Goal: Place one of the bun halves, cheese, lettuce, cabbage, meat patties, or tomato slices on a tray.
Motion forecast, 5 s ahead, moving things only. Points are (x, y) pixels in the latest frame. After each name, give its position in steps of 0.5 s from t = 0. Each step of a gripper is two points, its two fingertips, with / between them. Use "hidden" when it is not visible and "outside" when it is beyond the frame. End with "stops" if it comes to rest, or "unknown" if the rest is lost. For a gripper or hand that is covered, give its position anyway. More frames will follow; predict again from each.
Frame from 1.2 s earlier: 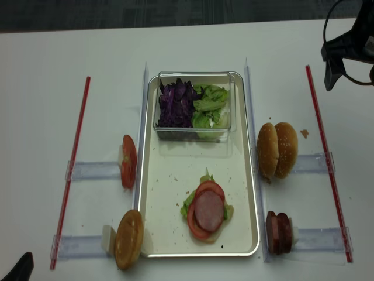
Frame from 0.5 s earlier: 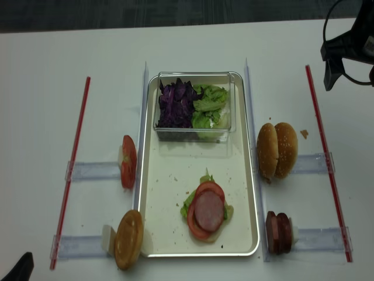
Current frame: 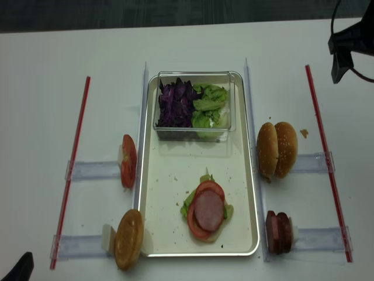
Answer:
right gripper: (335, 83)/(373, 81) (361, 89)/(373, 87) outside outside outside outside outside outside outside outside outside

